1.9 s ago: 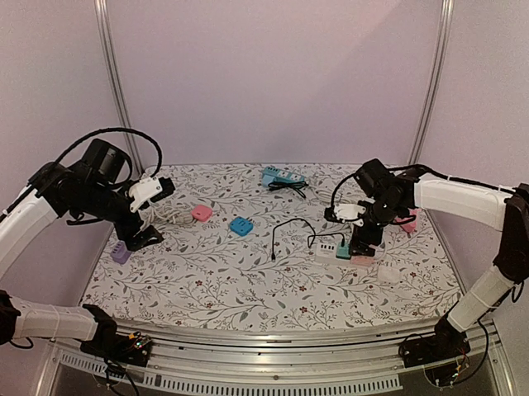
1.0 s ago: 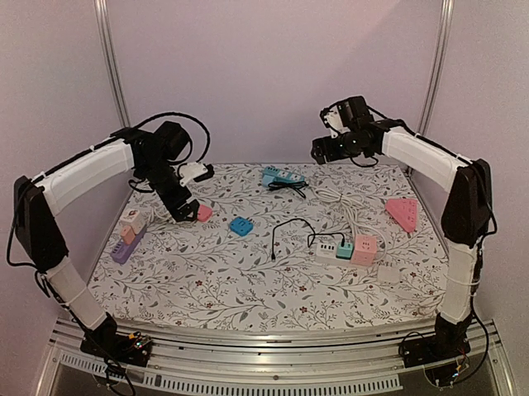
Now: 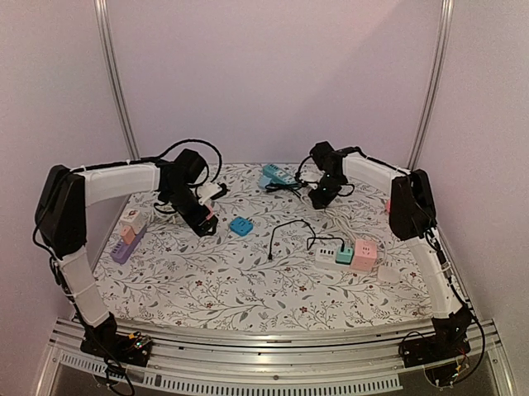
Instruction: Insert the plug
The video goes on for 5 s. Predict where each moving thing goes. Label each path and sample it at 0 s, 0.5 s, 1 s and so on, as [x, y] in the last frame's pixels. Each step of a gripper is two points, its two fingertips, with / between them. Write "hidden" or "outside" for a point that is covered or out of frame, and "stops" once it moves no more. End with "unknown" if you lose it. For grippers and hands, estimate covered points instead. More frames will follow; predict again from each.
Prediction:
light blue charger plug: [264, 182] [227, 189] [208, 194] [209, 194] [209, 194] [209, 194] [209, 194] [211, 195] [216, 196] stops
teal power strip: [280, 177] [247, 205] [227, 240] [225, 251] [225, 251] [223, 255] [226, 265] [228, 271] stops
blue square adapter: [241, 226] [229, 237] [210, 253] [203, 258] [203, 258] [197, 263] [189, 270] stops
pink cube socket: [364, 255] [364, 255] [366, 257] [368, 258] [368, 259] [371, 259] [374, 259] stops
white power strip with teal charger: [342, 260] [342, 260] [344, 266] [346, 271] [346, 271] [350, 272] [355, 274] stops
thin black cable: [299, 236] [298, 258] [303, 285] [306, 293] [306, 293] [311, 293] [319, 295] stops
bundled white power cord: [331, 208] [291, 237] [279, 265] [282, 273] [282, 272] [292, 274] [306, 276] stops
robot's left gripper: [195, 214]/[213, 233] [172, 199]/[192, 218] [167, 210]/[186, 230] [168, 220]/[185, 240] [161, 211]/[180, 230] [159, 211]/[179, 228] [161, 208]/[180, 227] [188, 186]/[206, 202] [199, 194]/[215, 207] [203, 212]/[205, 214] [195, 211]/[196, 212]
robot's right gripper: [314, 208]/[318, 204] [272, 243]/[272, 238] [282, 277]/[279, 271] [249, 254]/[256, 223] [224, 252]/[246, 235] [229, 264]/[239, 253] [242, 283]/[245, 267] [243, 275]/[249, 244] [244, 238]/[259, 206] [244, 238]/[260, 207] [253, 245]/[267, 213]

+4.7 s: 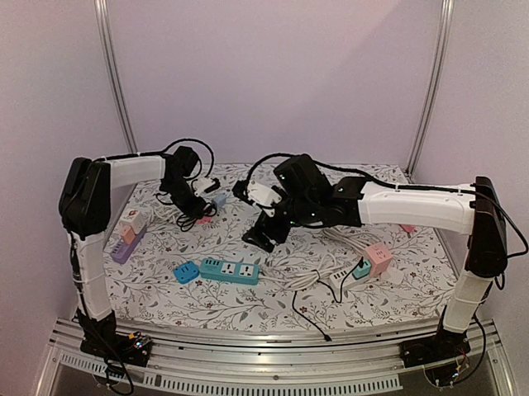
light blue charger plug: [218, 200] [223, 211] [229, 239] [230, 241] [232, 247] [230, 245] [228, 240] [225, 235] [224, 233] stops
robot's left gripper: [200, 216]/[200, 217] [194, 226]/[195, 227] [192, 245]/[192, 246] [192, 247]/[192, 249] [190, 229]/[188, 256] [173, 201]/[170, 244] [210, 209]/[205, 254] [217, 222]/[213, 250] [218, 226]/[215, 248] [218, 225]/[216, 247] [209, 201]/[203, 251]
robot's right gripper: [244, 238]/[261, 207] [257, 246]/[267, 209] [240, 256]/[243, 222] [230, 246]/[230, 237] [230, 247]/[231, 238] [231, 244]/[232, 234] [224, 243]/[226, 233] [223, 243]/[224, 232] [220, 240]/[221, 229] stops

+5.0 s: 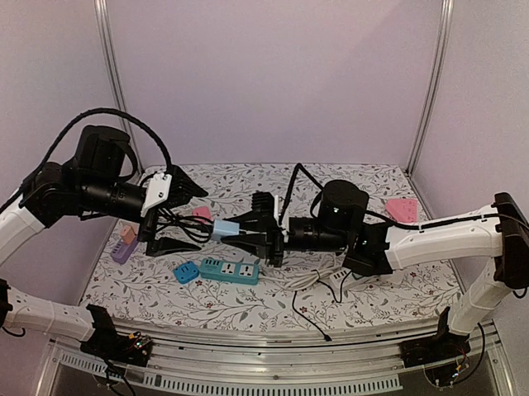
light blue charger plug: [226, 230] [230, 208] [254, 144] [221, 146] [210, 152] [205, 155] [206, 194] [227, 242] [218, 262] [216, 264] [212, 247]
robot's left gripper: [207, 197]/[201, 249] [215, 173]/[205, 234] [172, 123]/[178, 173] [206, 138]/[198, 180] [206, 141]/[200, 167] [200, 144]/[198, 158] [201, 189]/[201, 200] [230, 253]/[228, 260] [224, 256]/[221, 263] [220, 259]/[218, 266] [217, 243]/[216, 251]
robot's right gripper: [222, 237]/[224, 225] [224, 221]/[227, 208] [257, 136]/[263, 124] [213, 159]/[217, 143] [203, 161]/[207, 146] [200, 164]/[203, 148] [230, 215]/[249, 169] [287, 233]/[308, 197] [288, 234]/[308, 198] [286, 238]/[305, 202] [254, 238]/[271, 209]

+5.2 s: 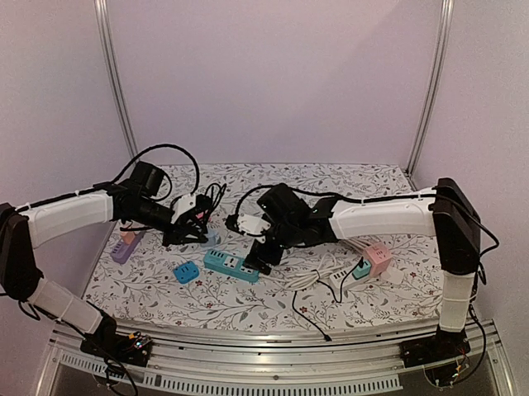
light blue charger plug: [210, 238] [203, 241] [203, 243] [223, 261] [233, 269] [238, 274] [241, 278] [245, 280] stops
teal power strip: [231, 266] [231, 265] [231, 263] [239, 277] [241, 279] [241, 280] [244, 282] stops
bundled white power cord: [308, 276] [309, 275] [311, 272] [321, 271] stops
robot's left gripper: [206, 232]/[206, 239] [201, 235]/[201, 242] [203, 238]/[203, 246] [223, 267]/[224, 274] [236, 261]/[237, 268] [237, 269]/[238, 276] [236, 273]/[237, 280] [242, 272]/[246, 283] [228, 256]/[239, 286] [208, 232]/[217, 267] [152, 208]/[177, 227]
robot's right gripper: [245, 265]/[257, 235] [246, 284]/[253, 254] [249, 272]/[251, 258] [264, 292]/[259, 261] [275, 256]/[277, 221] [277, 262]/[280, 228] [277, 262]/[281, 228] [279, 262]/[284, 228] [279, 243]/[291, 211] [305, 190]/[334, 178] [379, 187]/[408, 189]

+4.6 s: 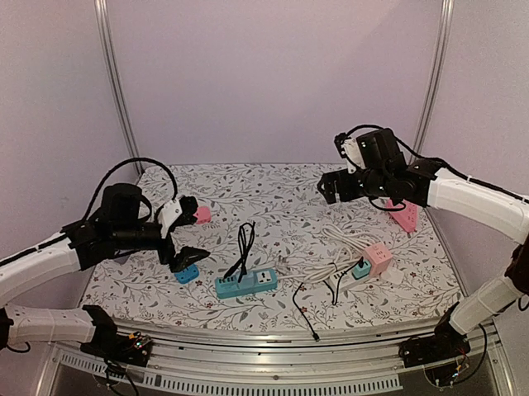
light blue charger plug: [246, 280] [246, 280] [246, 280] [246, 280] [243, 281] [237, 278] [231, 272] [225, 265] [231, 249] [252, 223] [272, 196]
teal power strip: [246, 284] [246, 284] [246, 284] [246, 284] [244, 284] [239, 281] [234, 275] [229, 270] [235, 255] [255, 230] [275, 205]
pink triangular power strip: [403, 213] [403, 213] [403, 213] [379, 219] [351, 226] [338, 229] stops
bundled white power cord: [322, 271] [322, 271] [322, 271] [322, 271] [322, 273] [321, 274] [317, 273] [314, 271] [311, 266] [310, 257] [309, 248]
robot's left gripper: [197, 221]/[209, 254] [145, 208]/[171, 223] [136, 214]/[163, 225] [138, 215]/[164, 226] [138, 214]/[164, 225] [193, 247]/[198, 278] [203, 249]/[204, 284] [172, 220]/[185, 253] [156, 213]/[175, 242] [155, 210]/[174, 238] [153, 209]/[173, 237]
robot's right gripper: [320, 186]/[351, 179] [382, 191]/[410, 194] [407, 188]/[429, 199] [379, 195]/[395, 207] [311, 197]/[333, 207] [330, 200]/[359, 202] [270, 283]/[270, 251] [256, 284]/[255, 263] [253, 249]/[260, 237] [278, 210]/[296, 203] [296, 201]/[321, 194]

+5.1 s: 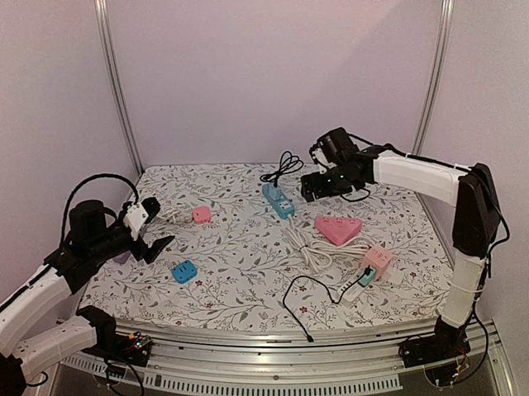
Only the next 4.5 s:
light blue charger plug: [275, 192] [275, 192] [265, 195] [254, 200] [248, 203] [243, 200] stops
teal power strip: [279, 201] [279, 201] [267, 203] [252, 207] [246, 209] stops
pink triangular power strip: [338, 229] [335, 229] [284, 240] [237, 250] [217, 255] [217, 255] [216, 258] [216, 259] [216, 259] [216, 275]
blue square adapter: [184, 271] [184, 271] [184, 271] [171, 271] [164, 271] hidden [164, 271] stops
bundled white power cord: [309, 247] [307, 247] [265, 255] [214, 253] [192, 252] [191, 252] stops
robot's left gripper: [154, 209]/[174, 237] [157, 212]/[175, 240] [157, 211]/[175, 240] [161, 220]/[176, 247] [188, 258]/[186, 279] [194, 281]/[188, 291] [196, 232]/[198, 252] [214, 204]/[232, 211] [210, 231]/[225, 237] [229, 247]/[237, 253]
robot's right gripper: [306, 193]/[332, 188] [335, 215]/[358, 221] [291, 226]/[311, 230] [225, 254]/[243, 251] [234, 244]/[250, 240] [231, 269]/[240, 267] [225, 297]/[232, 289] [273, 246]/[292, 242] [289, 203]/[313, 198] [301, 211]/[325, 207]

